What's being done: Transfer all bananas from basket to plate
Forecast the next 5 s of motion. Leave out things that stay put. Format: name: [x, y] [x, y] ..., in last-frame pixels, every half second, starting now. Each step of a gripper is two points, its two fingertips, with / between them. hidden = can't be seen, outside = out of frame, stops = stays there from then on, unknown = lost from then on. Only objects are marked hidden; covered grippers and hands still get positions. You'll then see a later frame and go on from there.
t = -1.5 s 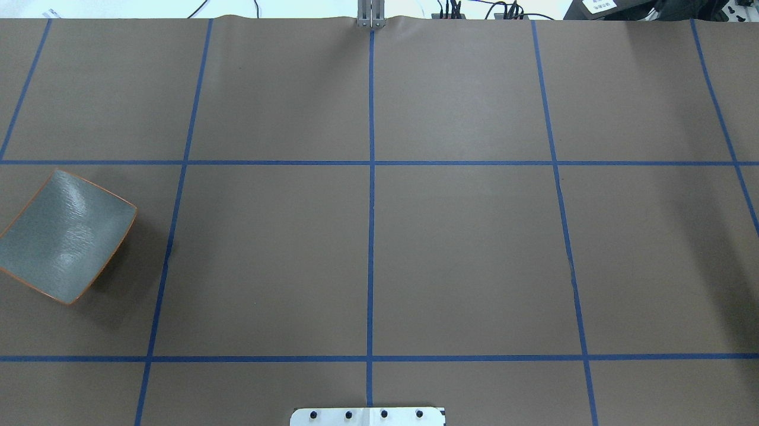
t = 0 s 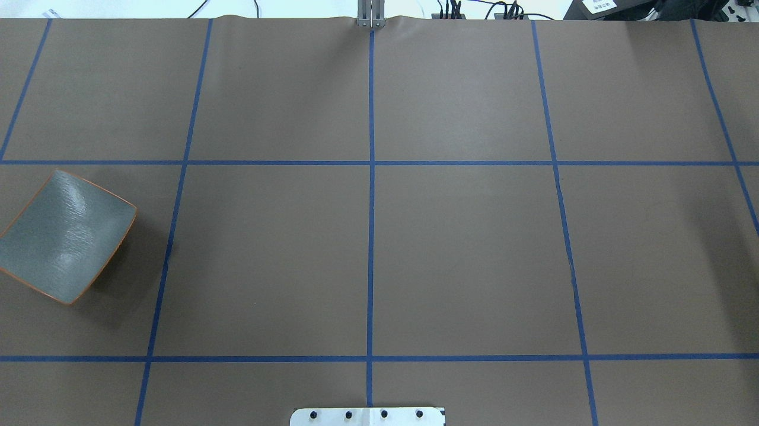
yellow banana with dark tip: hidden hidden hidden hidden hidden hidden hidden hidden [649, 181] [552, 179] [466, 196]
robot's left gripper: outside outside outside outside outside outside outside outside/[2, 119] [83, 117]/[119, 115] [192, 139]/[229, 134] [251, 158]/[284, 161]
robot's right gripper: outside outside outside outside outside outside outside [740, 163]/[758, 164] [633, 146]/[648, 150] [510, 150]/[527, 155] [435, 170]/[452, 176]

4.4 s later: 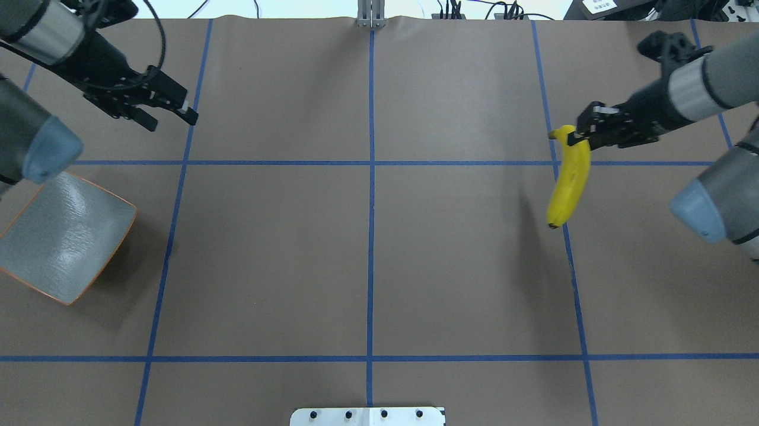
yellow banana with dark tip: [570, 176] [481, 192] [408, 211] [384, 205] [359, 200] [351, 197] [344, 194] [339, 193] [337, 191] [333, 190] [278, 185]
robot's left gripper: [177, 133]/[215, 129] [240, 155]/[274, 156] [281, 169]/[310, 179] [297, 173]/[325, 184] [318, 180]/[349, 189] [325, 185]/[356, 194] [328, 190]/[359, 199] [332, 193]/[359, 200] [341, 197]/[357, 201] [341, 198]/[356, 200] [291, 202]/[305, 203]
robot's right gripper: [534, 146]/[550, 151] [444, 167]/[461, 173] [407, 172]/[425, 178] [381, 163]/[398, 170] [362, 156]/[380, 164] [356, 153]/[374, 162] [351, 150]/[369, 159] [348, 149]/[366, 158] [346, 148]/[364, 157] [351, 146]/[382, 162] [385, 149]/[423, 171]

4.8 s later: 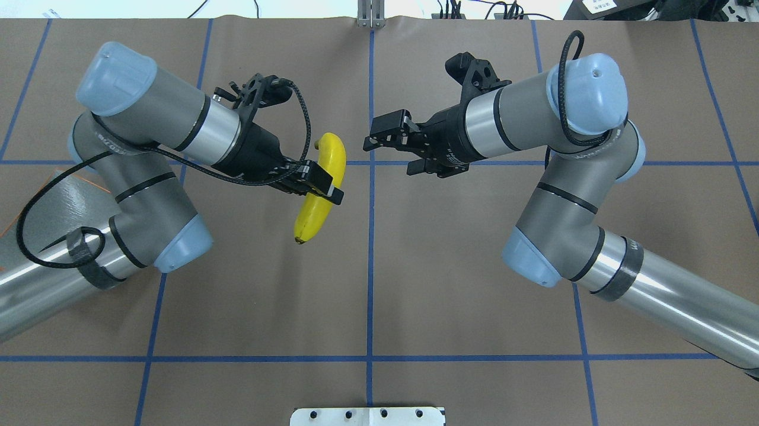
yellow banana with dark tip: [321, 188] [203, 181] [115, 188] [67, 202] [38, 212] [37, 217] [41, 226] [43, 228] [59, 232] [76, 233] [69, 233]
robot's left gripper: [324, 198]/[339, 199] [213, 190]/[226, 189] [106, 201]/[118, 201] [57, 213]/[73, 214] [43, 219]/[62, 218] [42, 225]/[62, 226] [46, 235]/[66, 236] [46, 237]/[66, 238] [41, 239]/[67, 241] [35, 236]/[73, 240] [51, 226]/[92, 230]
robot's right gripper: [369, 146]/[408, 168] [405, 152]/[442, 173] [423, 151]/[459, 173] [428, 146]/[464, 168] [427, 141]/[462, 163] [427, 139]/[462, 161] [427, 142]/[462, 163] [427, 142]/[462, 163] [427, 142]/[462, 164] [430, 139]/[465, 160] [499, 130]/[533, 150]

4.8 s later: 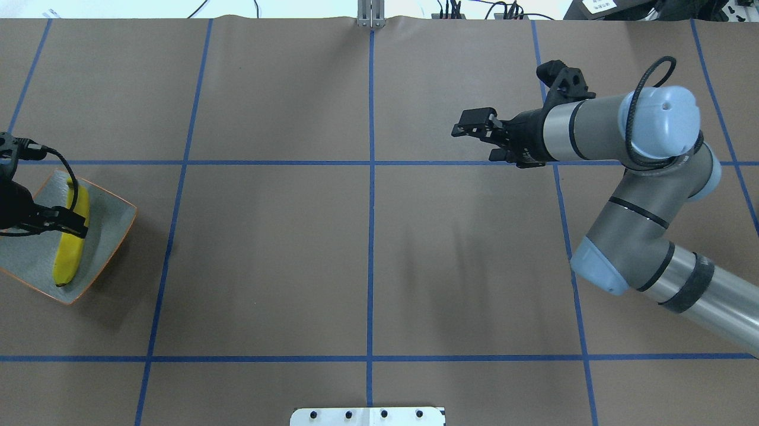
robot's left gripper: [43, 230]/[84, 234] [59, 224]/[101, 228] [59, 224]/[103, 226] [62, 224]/[106, 224] [66, 221]/[110, 221] [66, 221]/[111, 221] [67, 221]/[111, 220] [68, 219]/[112, 218] [73, 217]/[118, 213] [77, 215]/[122, 210] [96, 202]/[140, 197]
robot's right gripper: [459, 132]/[493, 154] [598, 135]/[633, 149] [738, 177]/outside outside outside outside outside outside outside outside [758, 183]/outside

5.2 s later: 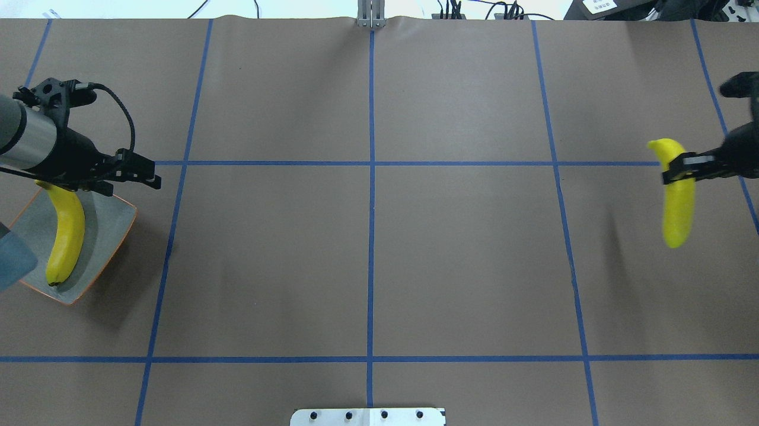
bright yellow banana: [676, 193] [512, 207] [427, 215] [391, 205] [380, 203] [371, 206] [361, 209] [358, 211] [357, 211] [352, 210] [318, 203]
robot's left gripper: [113, 191]/[157, 185] [194, 170]/[236, 160] [263, 191]/[302, 186] [297, 206]/[332, 207] [316, 223]/[348, 228] [335, 229]/[366, 236] [343, 226]/[375, 234] [347, 226]/[377, 233] [358, 227]/[375, 231] [357, 227]/[370, 229] [280, 198]/[293, 196]
robot's right gripper: [666, 180]/[686, 179] [499, 190]/[517, 192] [417, 192]/[435, 196] [385, 180]/[403, 186] [374, 177]/[392, 183] [362, 180]/[380, 187] [356, 188]/[374, 195] [353, 189]/[371, 196] [351, 189]/[370, 196] [363, 183]/[402, 200] [427, 169]/[462, 188]

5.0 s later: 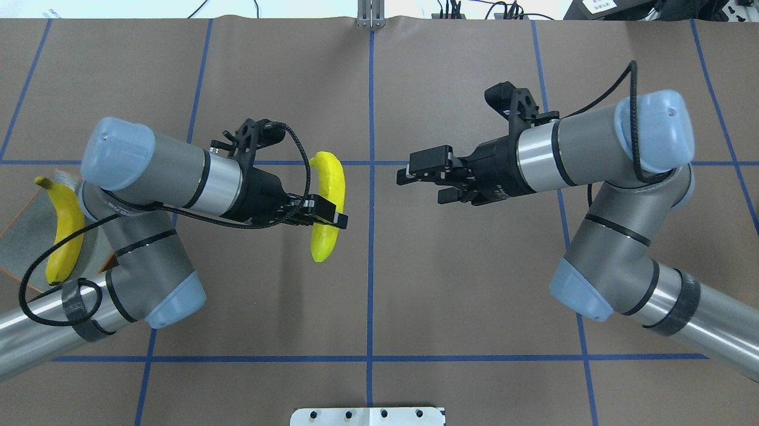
bright yellow banana: [327, 206] [231, 175] [138, 147] [86, 173] [85, 198] [82, 211] [81, 220] [80, 235] [79, 241] stops
robot's left gripper: [291, 203]/[305, 201] [199, 187]/[213, 184] [140, 165]/[157, 165] [83, 192]/[103, 196] [75, 224]/[95, 230] [68, 237]/[87, 243] [68, 241]/[87, 247] [62, 239]/[100, 250] [74, 231]/[122, 246] [97, 223]/[143, 238] [102, 222]/[149, 235]
robot's right gripper: [422, 171]/[458, 189] [454, 166]/[488, 185] [462, 167]/[495, 186] [460, 174]/[494, 192] [460, 176]/[494, 193] [459, 176]/[493, 193] [458, 175]/[492, 193] [459, 175]/[493, 193] [480, 168]/[513, 186] [621, 145]/[655, 158] outside

